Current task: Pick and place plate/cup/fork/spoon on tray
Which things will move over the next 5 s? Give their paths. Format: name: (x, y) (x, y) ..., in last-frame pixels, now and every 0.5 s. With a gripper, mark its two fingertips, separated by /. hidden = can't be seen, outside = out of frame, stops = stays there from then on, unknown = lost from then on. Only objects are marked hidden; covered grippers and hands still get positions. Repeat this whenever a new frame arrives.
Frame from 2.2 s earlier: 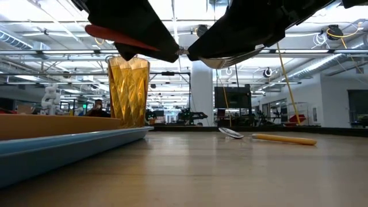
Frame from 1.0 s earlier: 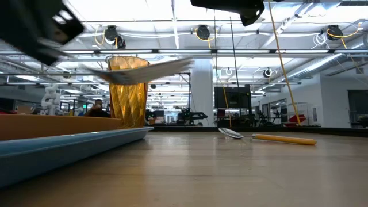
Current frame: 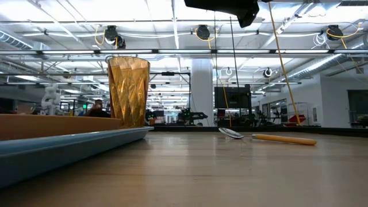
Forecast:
red-handled fork: hidden (3, 134) (3, 135) (3, 136) (3, 135) (3, 134) (2, 127) (2, 123) stops

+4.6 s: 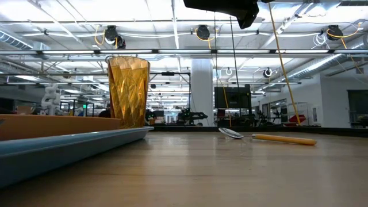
yellow-handled spoon: (267, 137) (267, 137) (267, 137) (267, 137) (267, 137) (267, 137) (267, 137) (264, 138) (259, 138) stops
robot's left gripper: outside outside outside outside outside (28, 19)/(5, 9) (45, 19)/(27, 10) (47, 11)/(27, 2) (63, 3)/outside (94, 17)/(83, 13) (112, 28)/(105, 26)
robot's right gripper: outside outside outside outside (186, 23)/(192, 32) (238, 85)/(241, 87) (274, 120)/(277, 121) (264, 120)/(267, 126) (239, 91)/(236, 98) (245, 112)/(235, 111) (245, 108)/(229, 104)

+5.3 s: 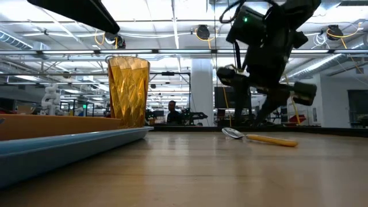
yellow-handled spoon: (259, 138) (254, 139) (250, 139) (247, 140) (249, 140) (251, 140) (251, 140) (251, 140) (249, 140) (245, 139) (244, 139)
robot's left gripper: (118, 30)/(112, 29) (124, 35)/(119, 34) (125, 35)/(120, 35) (125, 35)/(120, 35) (127, 32)/(122, 32) (127, 32)/(122, 31) (128, 32)/(124, 32) (130, 33)/(125, 33) (132, 36)/(128, 36) stops
robot's right gripper: (249, 122)/(233, 116) (246, 137)/(230, 131) (244, 133)/(234, 131) (244, 132)/(236, 131) (240, 124)/(230, 122) (248, 124)/(232, 122) (249, 124)/(231, 121) (254, 136)/(237, 132) (249, 135)/(242, 134) (252, 136)/(249, 135) (246, 135)/(244, 134)

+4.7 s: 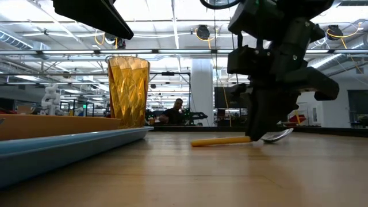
yellow-handled spoon: (243, 139) (245, 139) (245, 139) (245, 139) (245, 139) (238, 130) (228, 118) (219, 105) (212, 93) (208, 86) (207, 86)
robot's left gripper: (132, 36)/(127, 36) (132, 36)/(127, 36) (131, 36)/(126, 36) (128, 37)/(123, 36) (134, 41)/(129, 40) (134, 42)/(130, 40) (142, 38)/(138, 35) (174, 42)/(172, 32) (185, 50)/(185, 36) (185, 55)/(185, 44) (186, 57)/(188, 45)
robot's right gripper: (249, 135)/(246, 135) (248, 135)/(244, 134) (249, 135)/(241, 132) (258, 144)/(249, 140) (256, 150)/(252, 148) (250, 143)/(249, 143) (236, 122)/(235, 122) (218, 102)/(218, 102) (216, 97)/(215, 97) (206, 84)/(206, 84) (205, 83)/(205, 84)

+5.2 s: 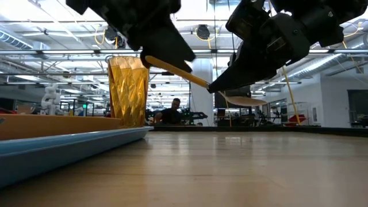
yellow-handled spoon: (207, 86) (207, 85) (207, 84) (207, 83) (206, 81) (201, 78) (175, 67) (73, 20) hidden hidden hidden
robot's left gripper: (189, 71)/(190, 60) (189, 84)/(190, 75) (193, 81)/(195, 74) (193, 81)/(195, 75) (192, 81)/(193, 79) (188, 79)/(188, 76) (155, 75)/(152, 69) outside outside outside outside
robot's right gripper: (206, 84)/(206, 84) (209, 84)/(209, 85) (207, 82)/(207, 83) (207, 82)/(207, 82) (206, 81)/(206, 82) (203, 70)/(202, 73) (193, 35)/(191, 45) (194, 29)/(191, 42) outside/(196, 20) outside/(198, 16) outside/(198, 17)

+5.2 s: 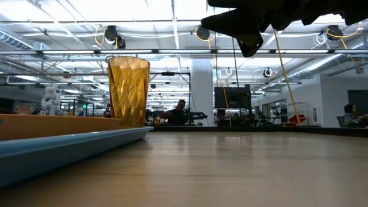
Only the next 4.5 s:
robot's right gripper: outside/(199, 17) outside/(200, 15) outside/(200, 15) outside/(200, 15) outside/(200, 15) outside/(200, 15) outside/(200, 15) outside/(200, 15) outside/(200, 14) outside

